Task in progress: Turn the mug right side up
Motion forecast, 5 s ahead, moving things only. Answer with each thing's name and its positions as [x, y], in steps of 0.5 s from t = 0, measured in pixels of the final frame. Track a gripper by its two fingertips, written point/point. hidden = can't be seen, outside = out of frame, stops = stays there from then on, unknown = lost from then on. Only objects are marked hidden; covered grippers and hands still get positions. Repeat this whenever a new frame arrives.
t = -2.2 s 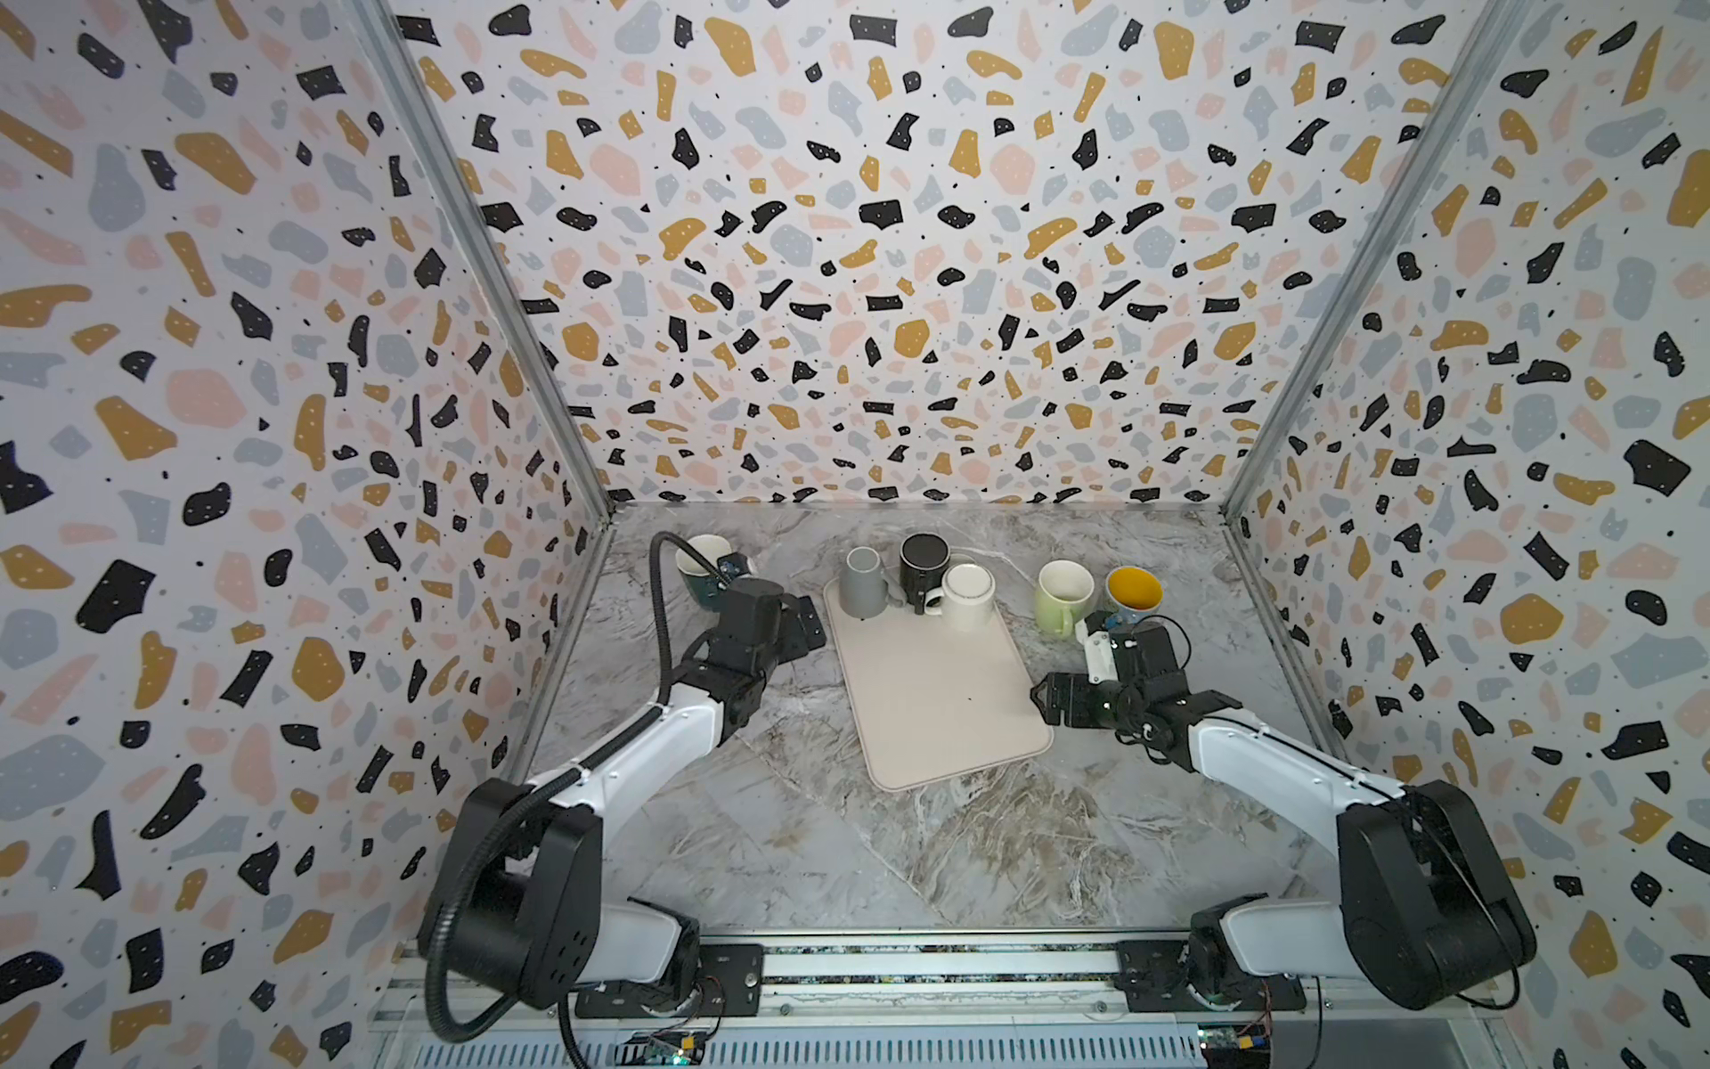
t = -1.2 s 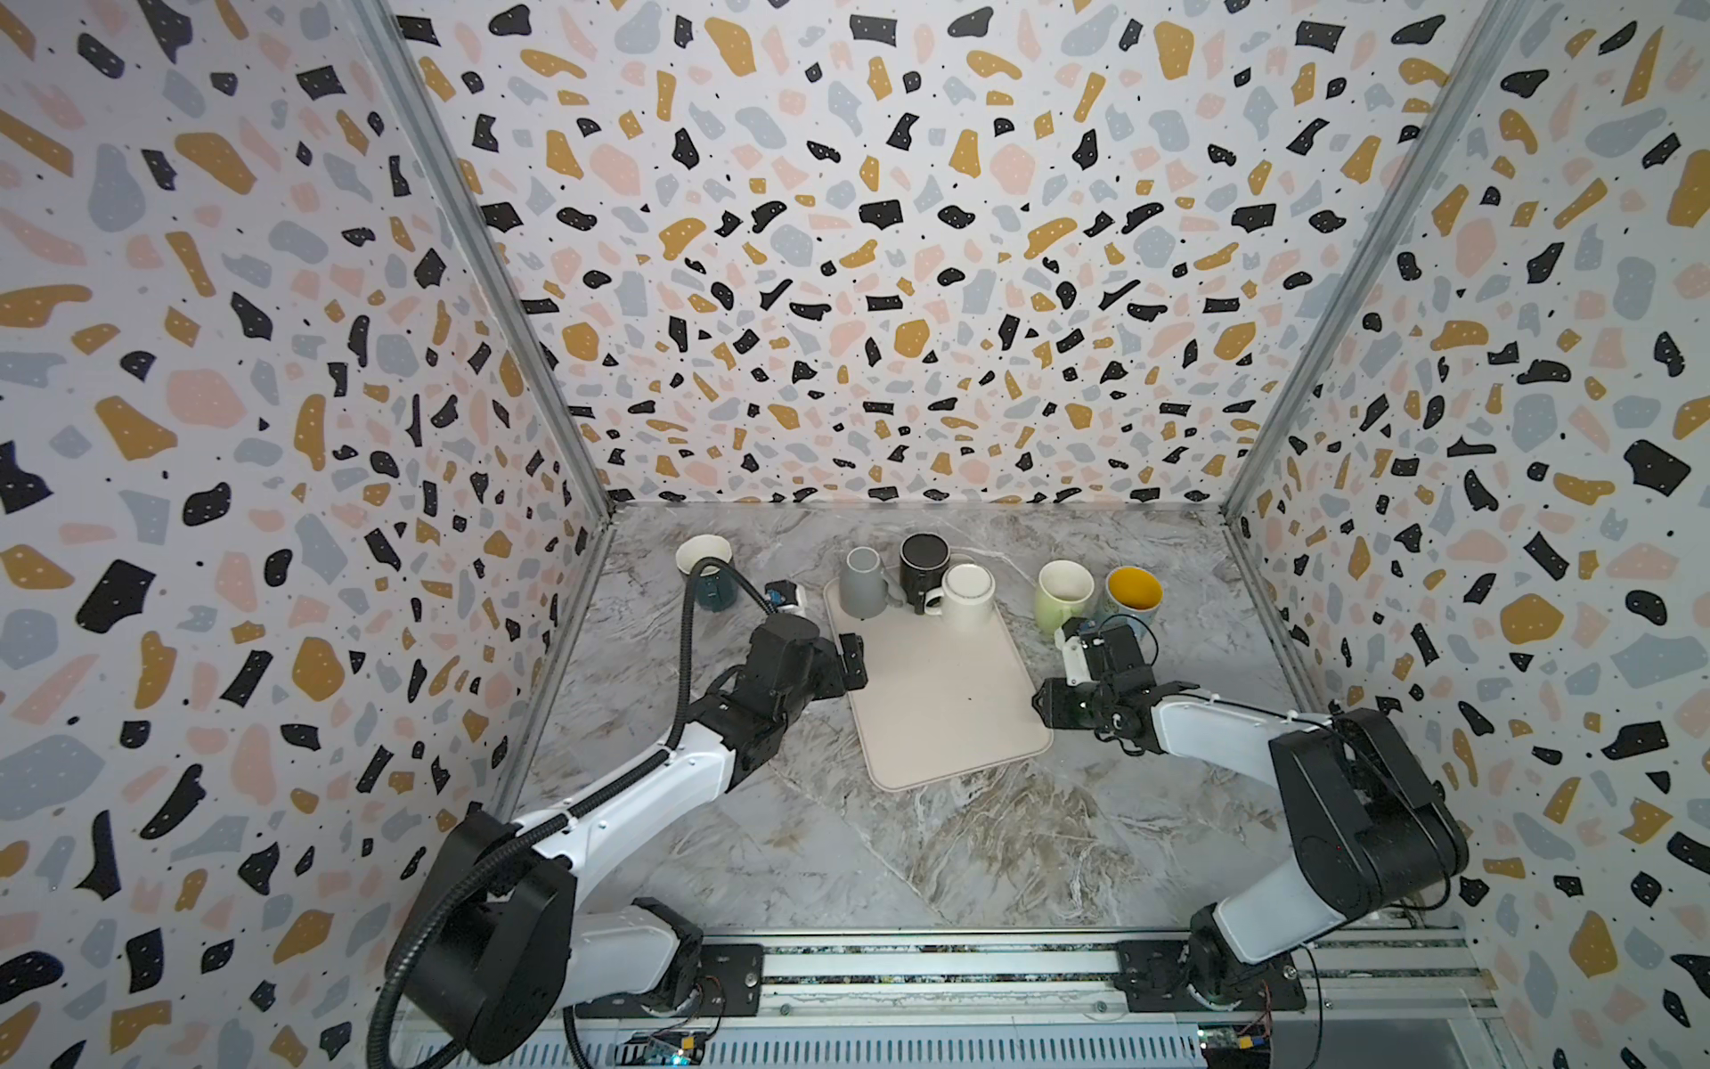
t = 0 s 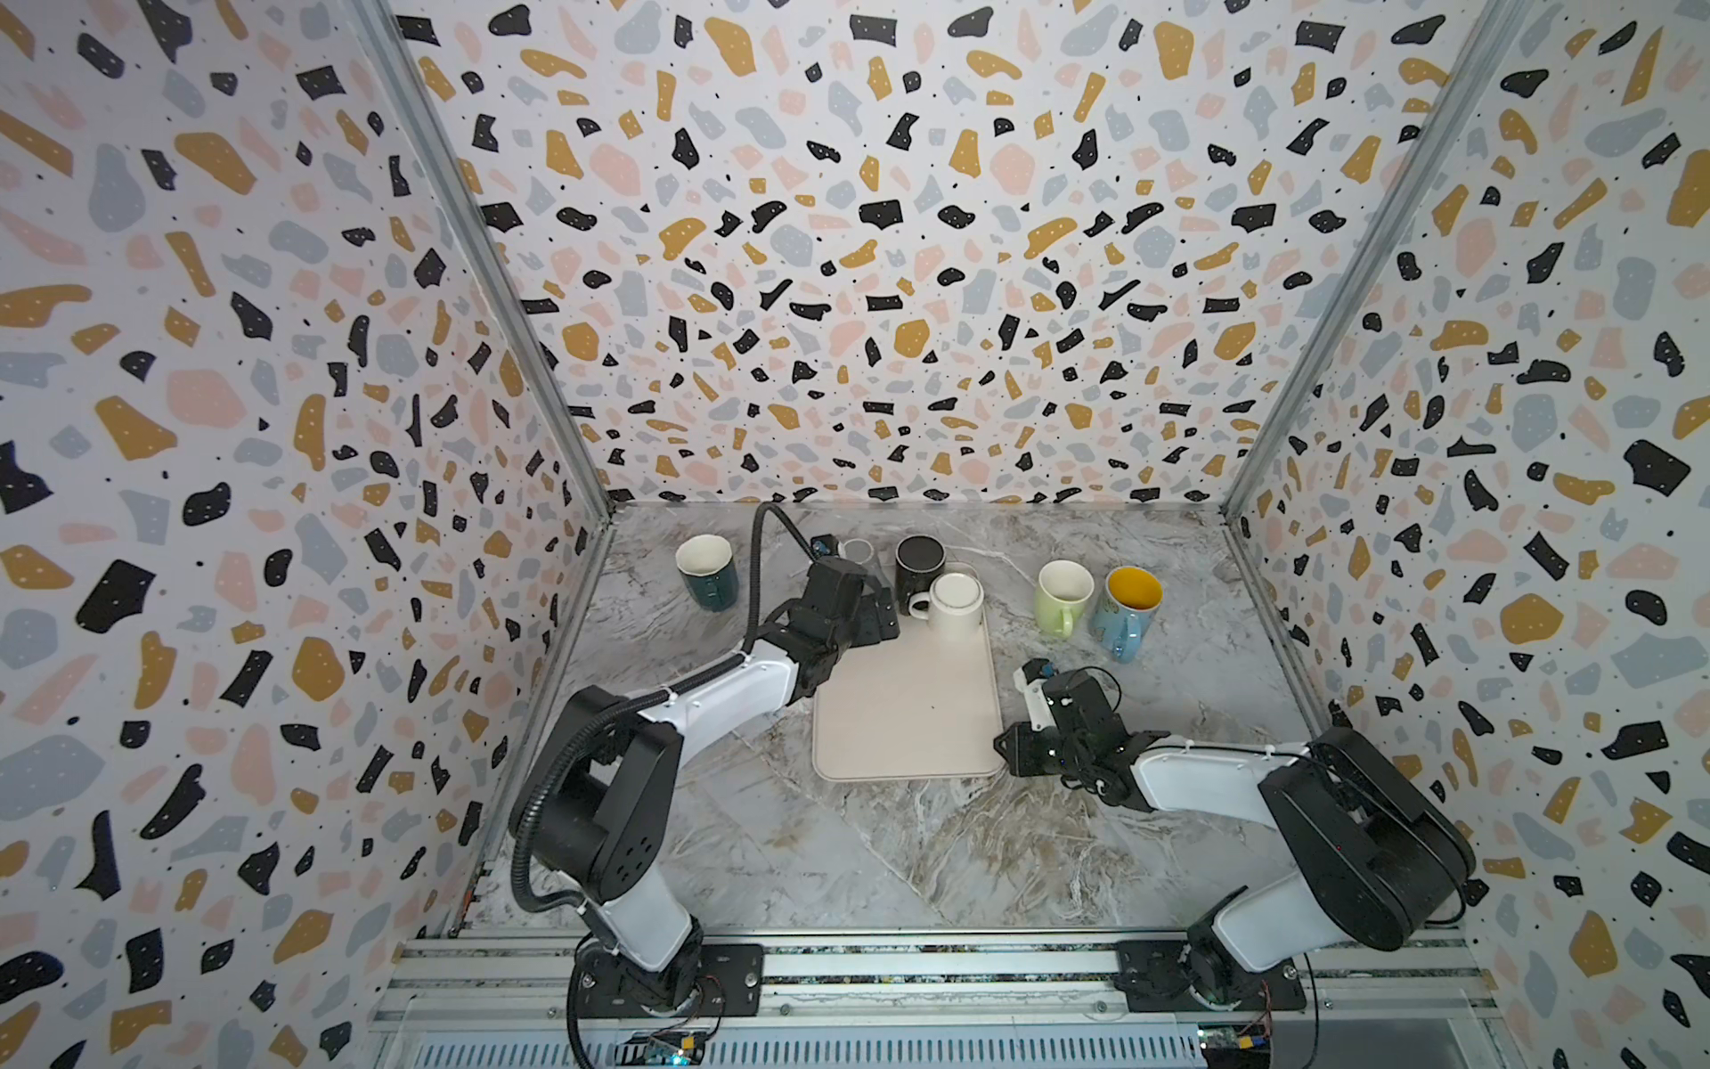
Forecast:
robot's left gripper: [828, 612]/[890, 603] [827, 609]/[890, 600] [826, 610]/[889, 602] [840, 614]/[894, 611] [859, 615]/[897, 617] [879, 617]/[907, 621] stops
robot's right gripper: [994, 746]/[1002, 746] [997, 749]/[1002, 749] [1004, 770]/[1009, 769] [997, 789]/[1027, 787] [1001, 776]/[1041, 772] [1017, 789]/[1057, 784] stops

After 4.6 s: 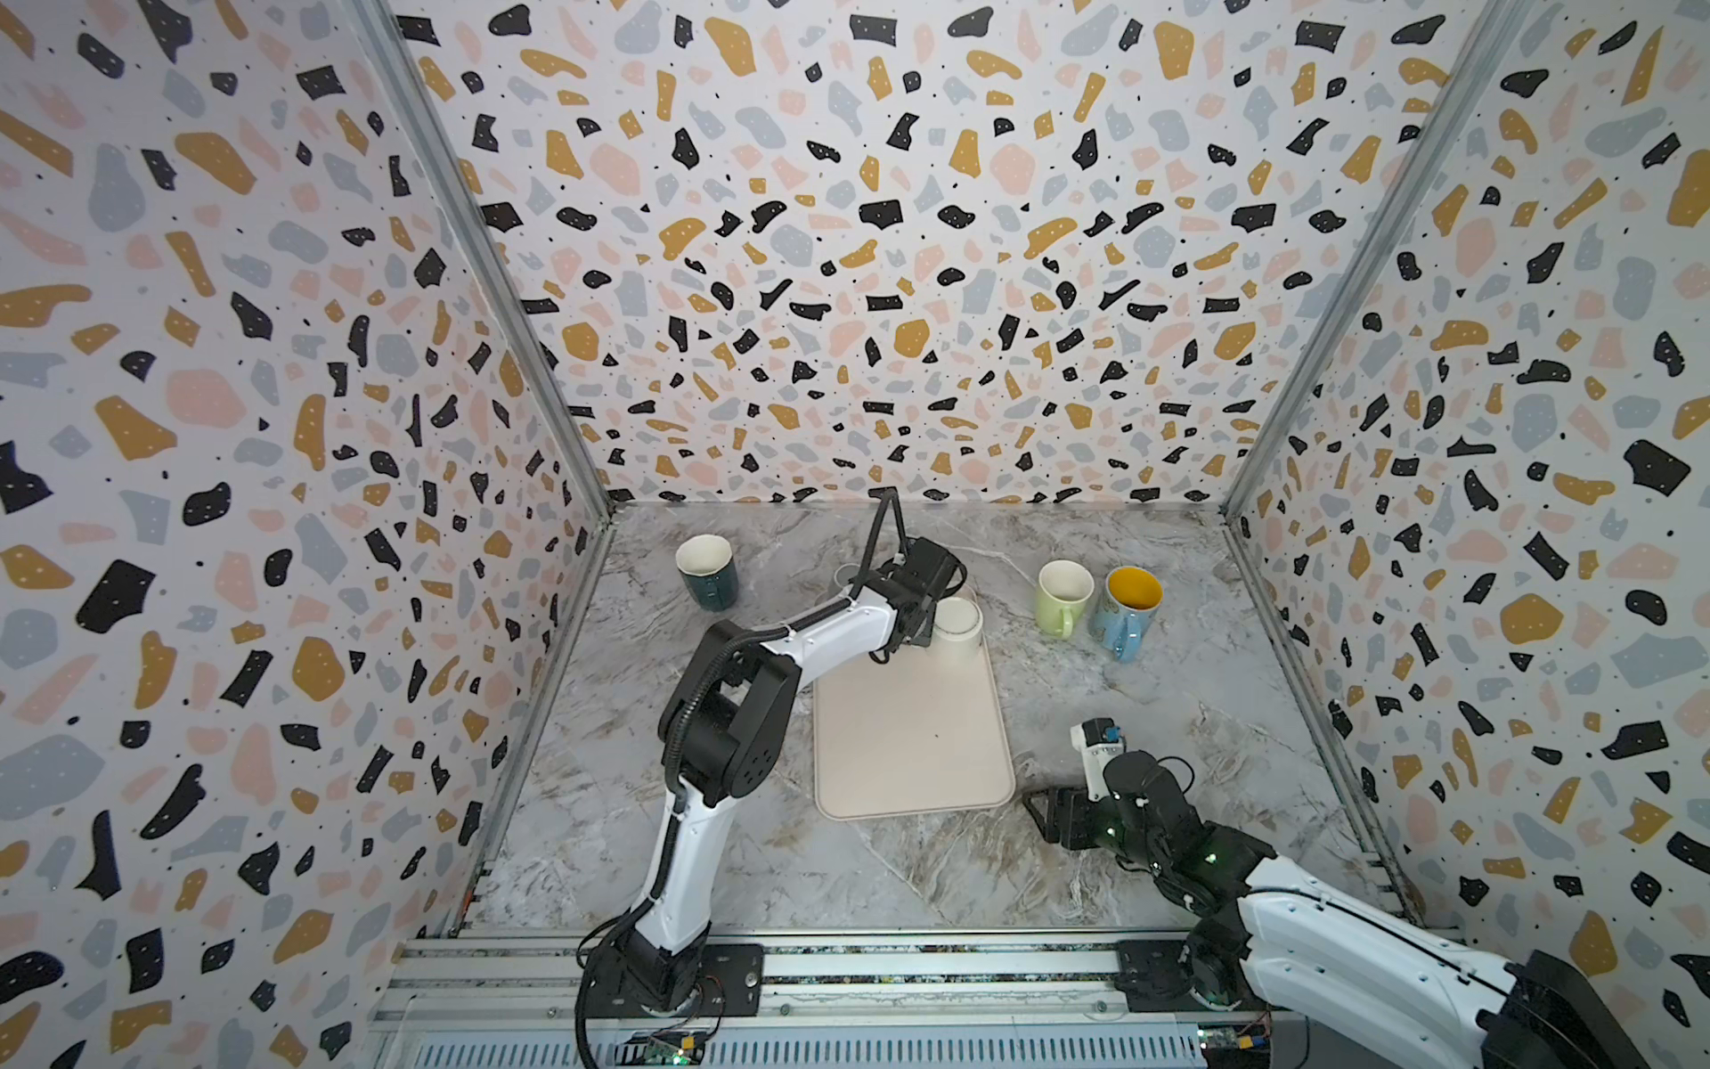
black mug: [914, 591] [914, 591] [911, 600] [907, 609] [899, 624] [892, 638] [890, 649] [898, 657] [908, 663] [916, 636] [924, 609]
robot's left gripper: [890, 618]/[899, 619] [889, 618]/[897, 619] [884, 621]/[893, 623] [874, 636]/[883, 638] [861, 653]/[870, 655] [858, 669]/[867, 670] [870, 682]/[879, 683] [884, 689]/[893, 690] [893, 695]/[902, 697] [900, 677]/[909, 678] [909, 645]/[918, 646]
robot's right gripper: [1025, 797]/[1065, 795] [1023, 796]/[1063, 794] [1023, 792]/[1061, 791] [1023, 796]/[1064, 795] [1023, 797]/[1065, 798] [1023, 799]/[1065, 801] [1016, 799]/[1055, 801] [1019, 798]/[1057, 801] [1018, 801]/[1055, 805] [1016, 789]/[1051, 794] [1009, 748]/[1041, 755]

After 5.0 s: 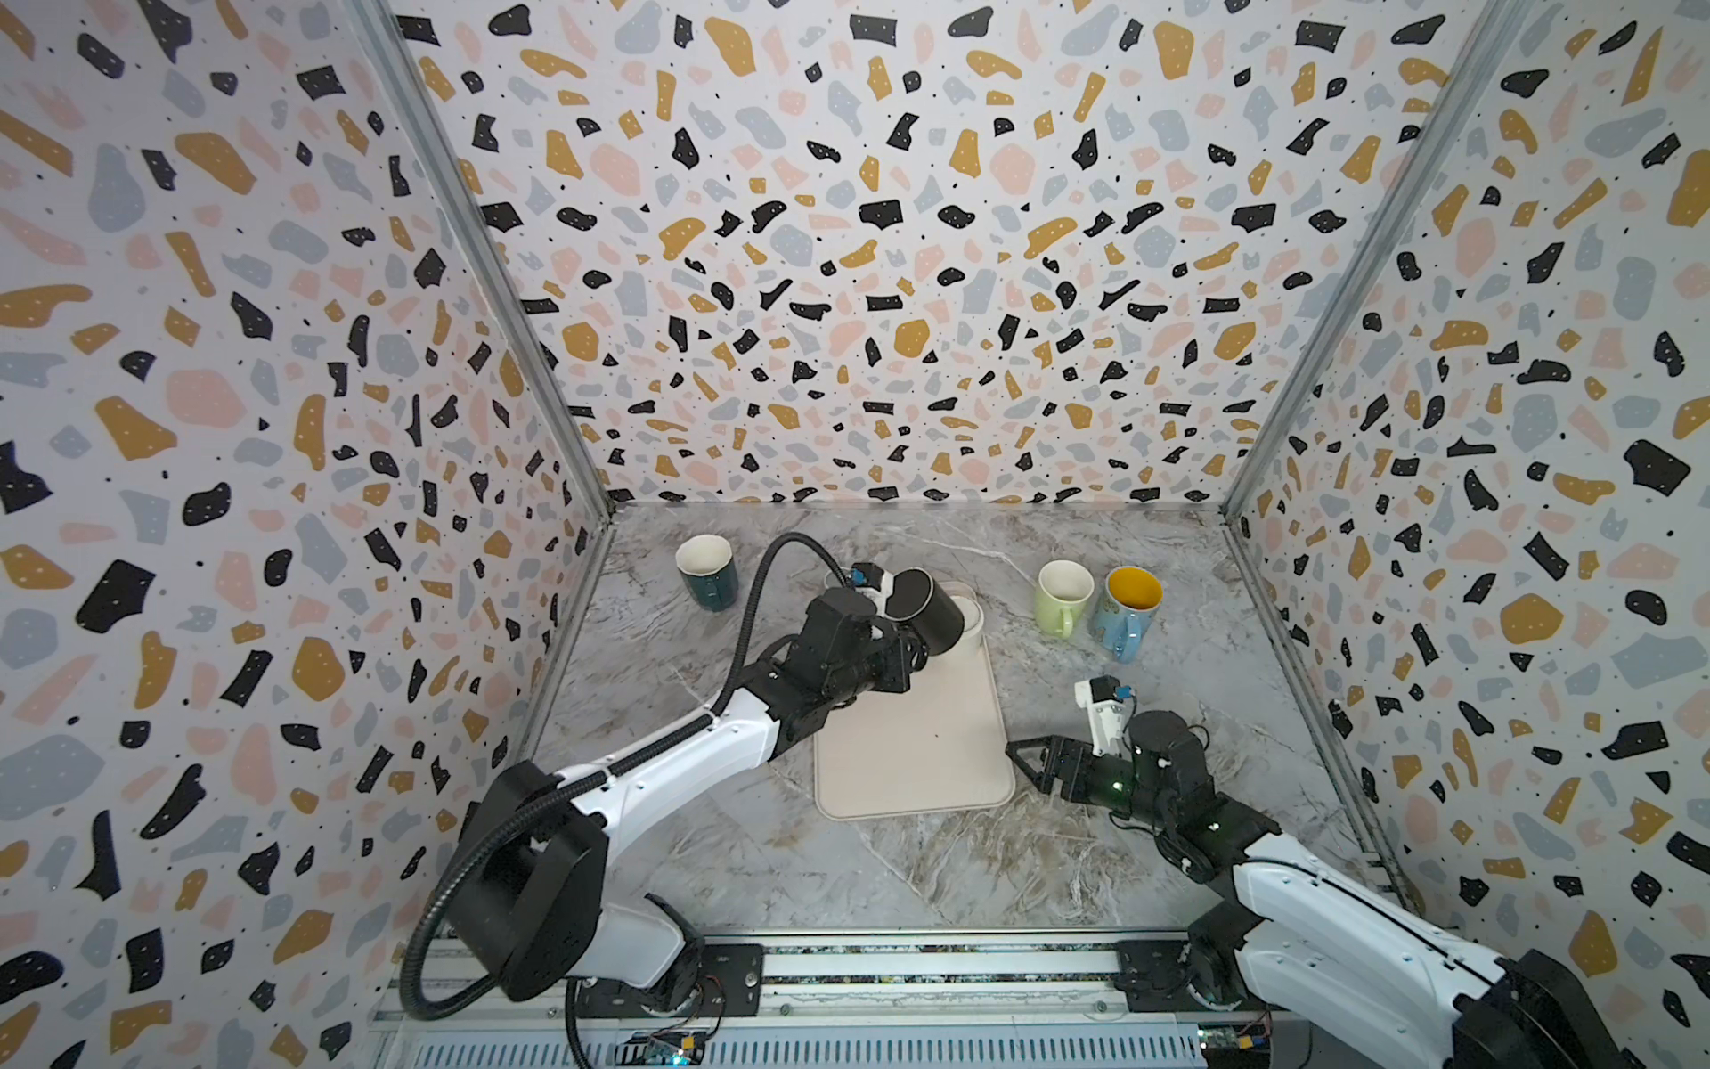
black mug: [924, 609] [924, 598] [924, 591] [929, 593] [938, 590] [948, 587] [956, 584] [961, 581] stops
robot's left gripper: [909, 645]/[918, 646] [910, 631]/[918, 632] [910, 630]/[918, 630] [917, 632]/[924, 632] [922, 630]/[929, 630] [938, 632]/[944, 631] [946, 623]/[951, 621] [953, 621]/[957, 619] [959, 623]/[963, 621] [967, 621]/[972, 620] [964, 640]/[1001, 634]
robot's right gripper: [1009, 748]/[1041, 755] [997, 709]/[1024, 715] [979, 694]/[998, 700] [975, 677]/[992, 683] [967, 660]/[983, 665] [962, 642]/[975, 646] [964, 626]/[974, 629] [962, 621]/[969, 626] [965, 616]/[967, 619] stops

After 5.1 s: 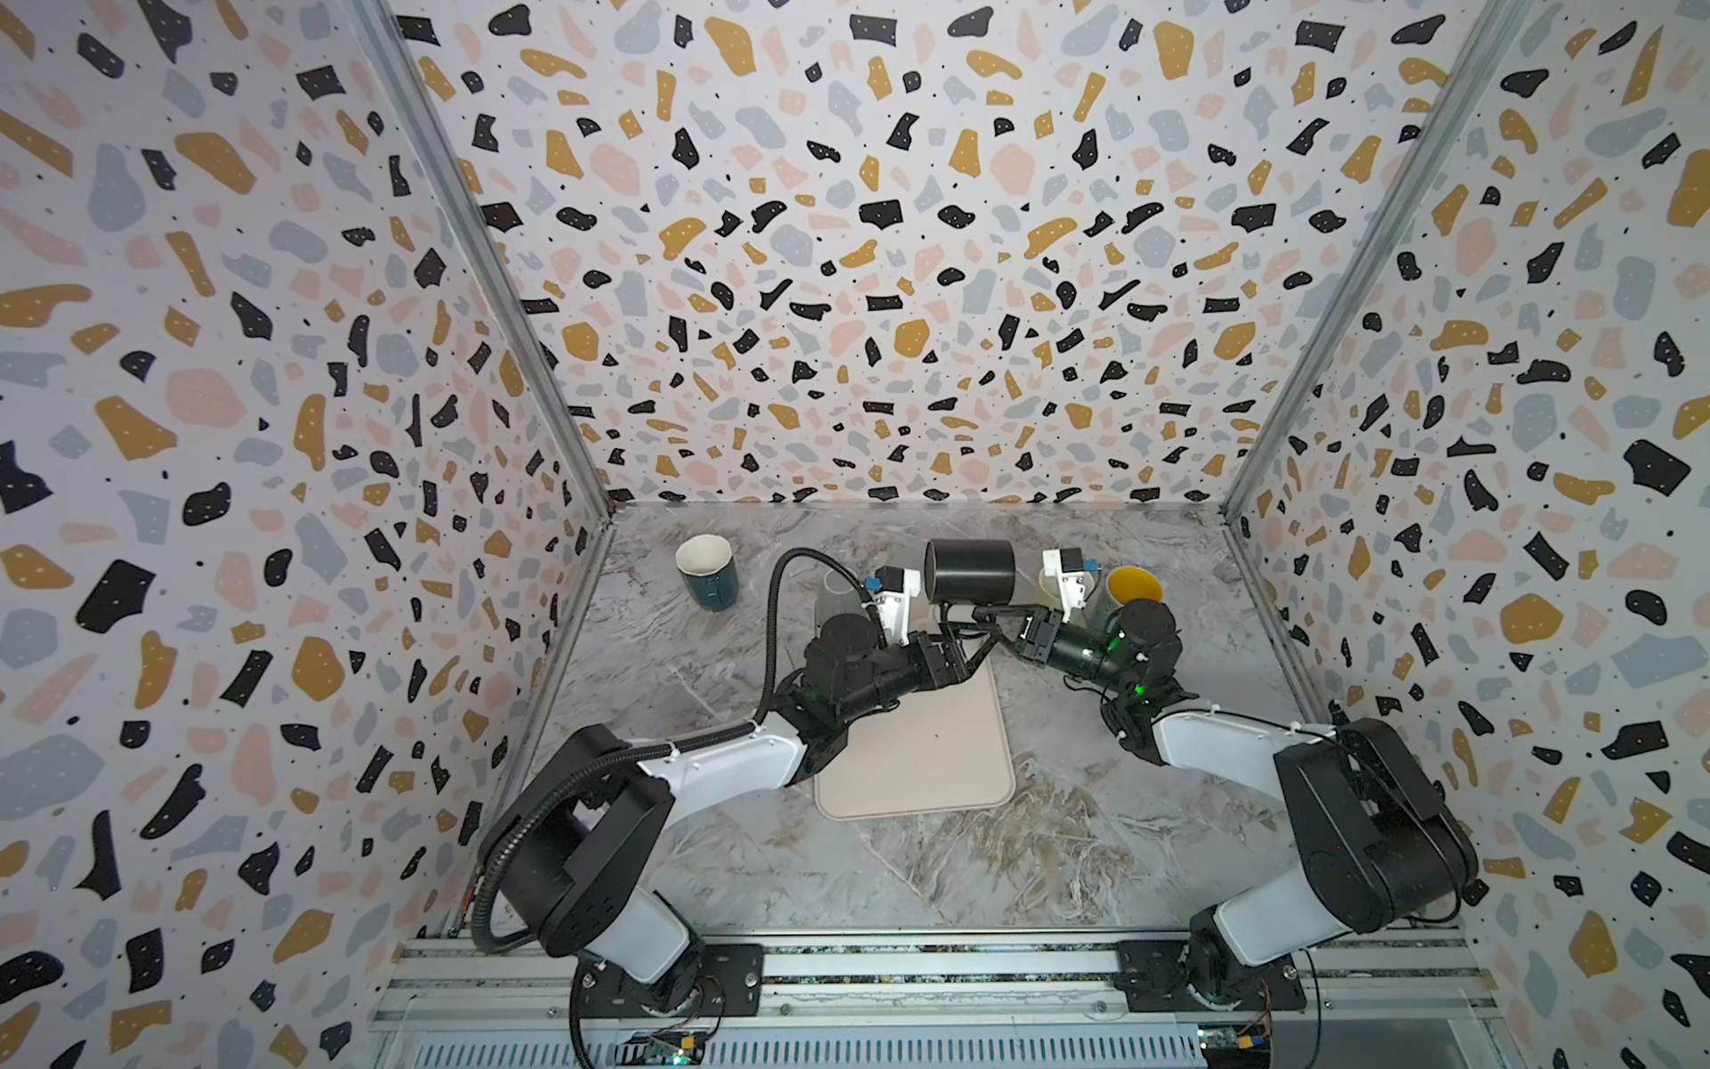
black mug: [970, 575] [972, 583] [976, 587] [979, 594] [993, 593] [1048, 580] [1130, 570] [1190, 577] [1215, 588] [1213, 601] [1202, 625]
robot's left gripper: [964, 641]/[1001, 634] [963, 641]/[1001, 634] [961, 640]/[999, 633] [956, 638]/[994, 633] [953, 635]/[992, 630] [946, 641]/[988, 637] [910, 638]/[961, 637] [883, 650]/[939, 649] [876, 653]/[934, 652] stops
robot's right gripper: [975, 610]/[976, 612] [978, 617]/[980, 619] [983, 622]/[987, 624] [988, 630]/[993, 632] [1000, 624]/[1006, 625] [1052, 614]/[1062, 615] [1137, 597]/[1149, 600] [1193, 604]/[1206, 609] [1221, 613]/[1234, 617] [1215, 628]/[1228, 633] [1201, 644]/[1214, 648]

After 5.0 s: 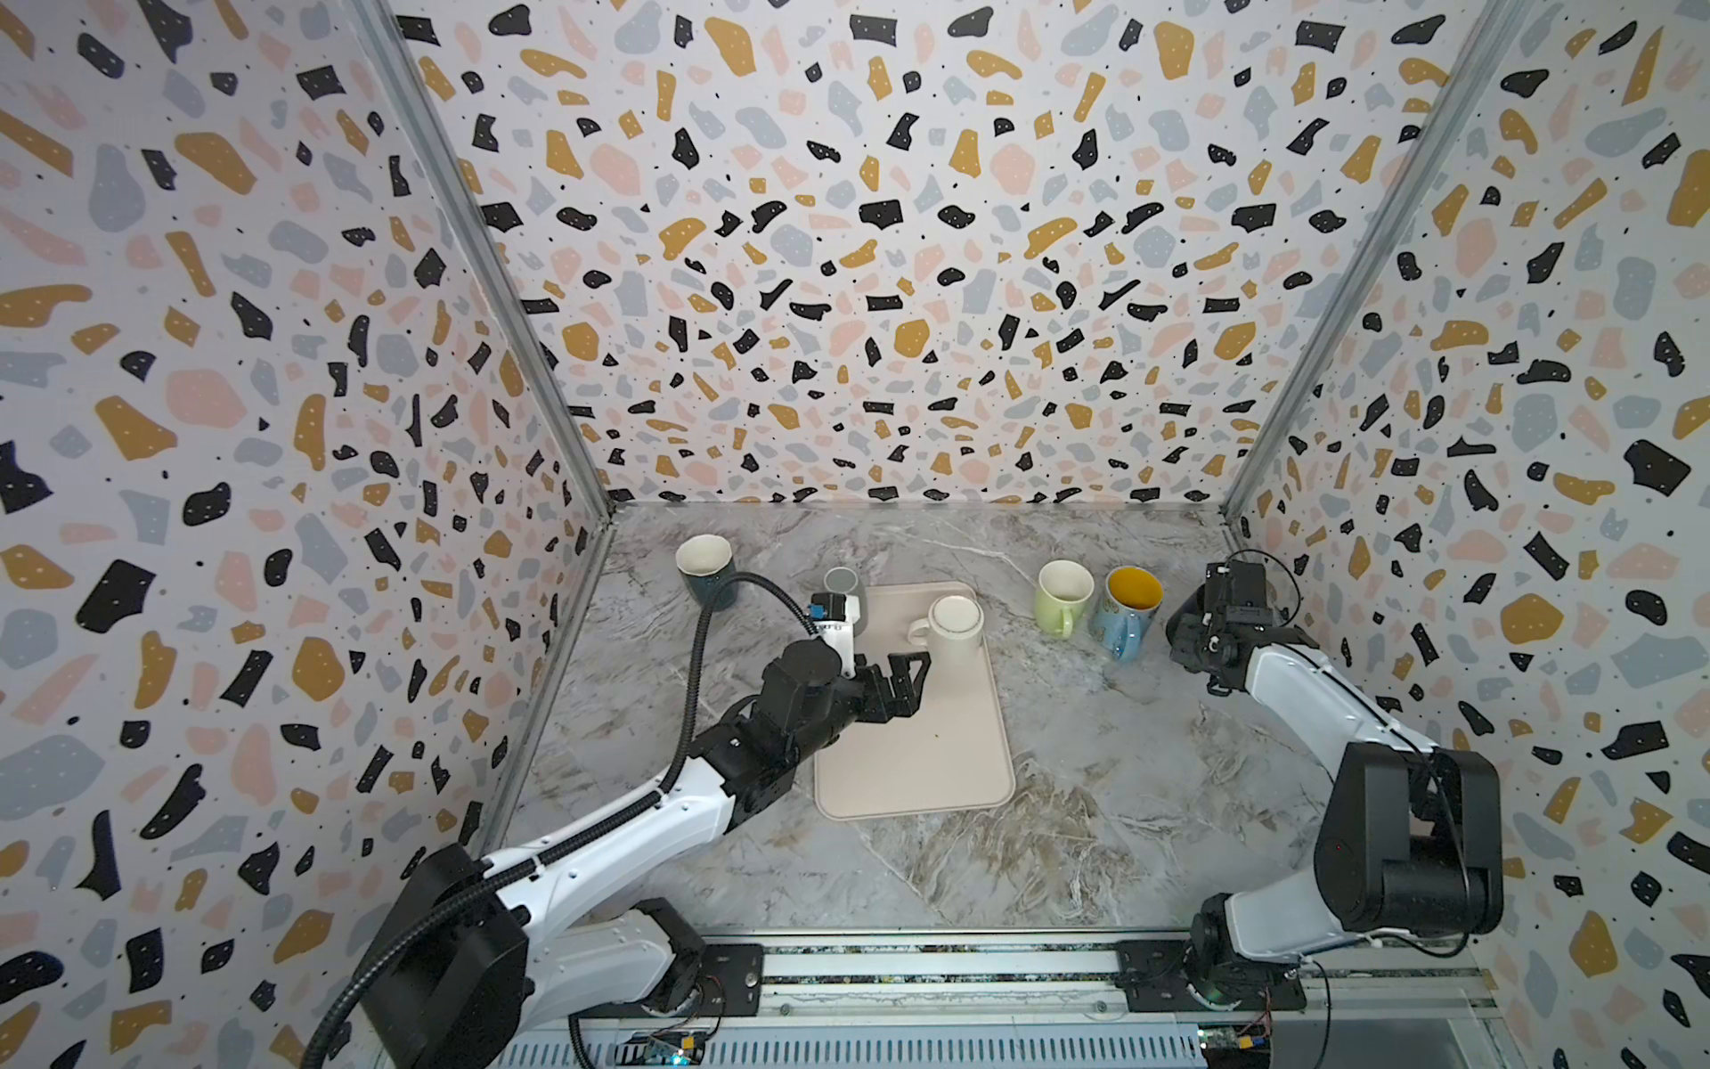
robot's left gripper: [867, 658]/[927, 658] [866, 662]/[927, 662] [867, 666]/[928, 665] [866, 665]/[927, 665] [863, 665]/[924, 665] [845, 648]/[907, 641] [838, 628]/[898, 616] [837, 601]/[897, 587] [861, 577]/[919, 564] [887, 586]/[942, 576] [917, 608]/[972, 602]
robot's right gripper: [1201, 644]/[1214, 648] [1198, 646]/[1210, 650] [1193, 648]/[1205, 652] [1174, 632]/[1215, 646] [1178, 595]/[1224, 611] [1133, 602]/[1179, 617] [1118, 638]/[1168, 654] [1103, 663]/[1153, 679] [1109, 679]/[1159, 693] [1109, 689]/[1159, 703] [1104, 696]/[1154, 710]

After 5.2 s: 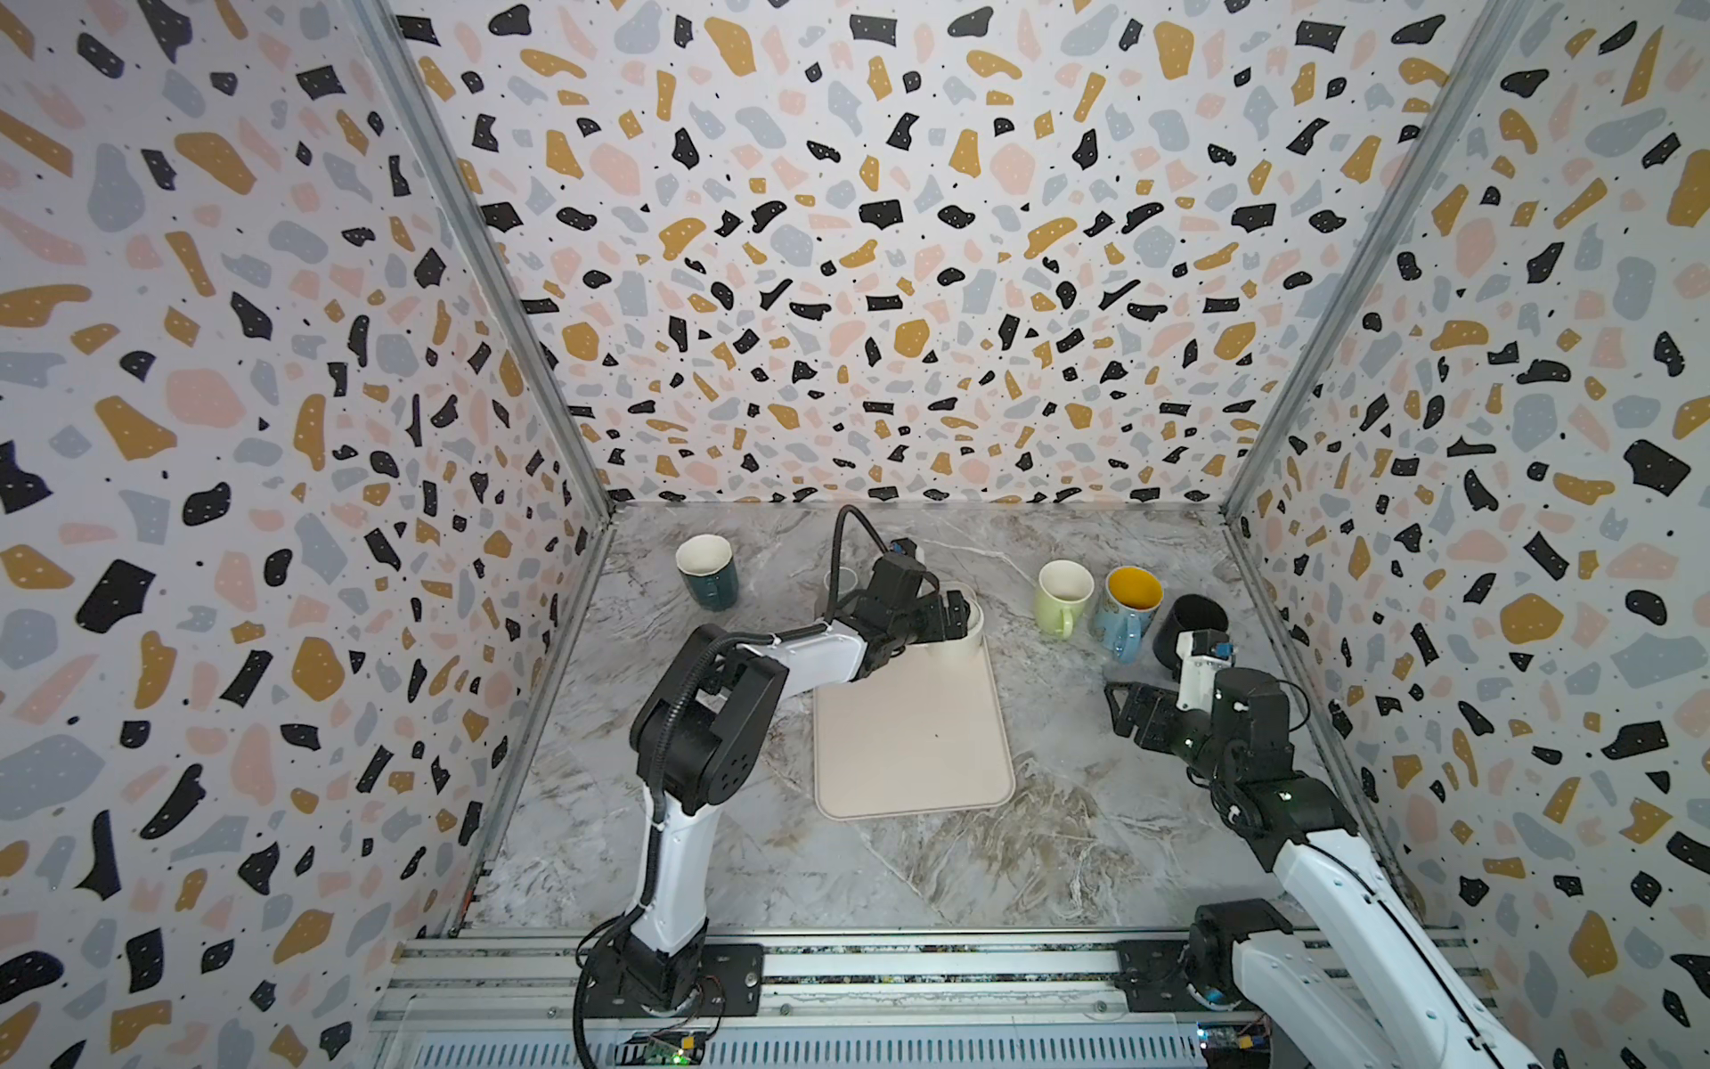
white mug: [954, 625] [959, 644] [962, 657] [961, 661] [959, 663] [959, 663] [958, 661] [945, 649] [933, 639] stops
robot's left gripper: [916, 615]/[971, 610] [920, 641]/[977, 640] [937, 674]/[996, 677] [882, 653]/[948, 658] [789, 661]/[856, 649] [789, 697]/[855, 689] [794, 708]/[858, 701] [783, 710]/[847, 701] stops
robot's right gripper: [1106, 688]/[1157, 700] [1099, 691]/[1151, 701] [1091, 692]/[1141, 702] [1055, 705]/[1105, 711] [1002, 703]/[1054, 703] [958, 710]/[1009, 710] [936, 681]/[987, 680] [921, 676]/[972, 672] [911, 660]/[957, 651] [933, 669]/[977, 658] [938, 682]/[975, 672]

